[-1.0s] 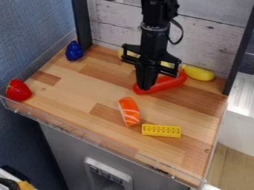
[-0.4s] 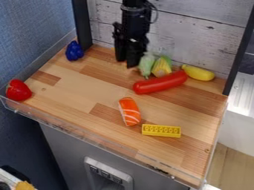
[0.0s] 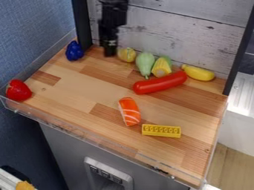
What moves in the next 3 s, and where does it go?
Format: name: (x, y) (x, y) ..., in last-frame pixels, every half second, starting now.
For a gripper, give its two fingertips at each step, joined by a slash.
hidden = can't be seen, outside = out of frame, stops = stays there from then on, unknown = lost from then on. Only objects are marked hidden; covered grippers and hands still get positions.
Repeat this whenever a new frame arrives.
yellow toy lemon: (127, 55) (127, 54) (127, 54) (128, 53) (131, 50) (131, 50) (129, 52)
robot gripper: (103, 48)/(110, 56) (98, 48)/(107, 56) (93, 49)/(105, 56) (88, 50)/(102, 56) (87, 48)/(97, 55) (88, 50)/(97, 58) (88, 56)/(99, 64)

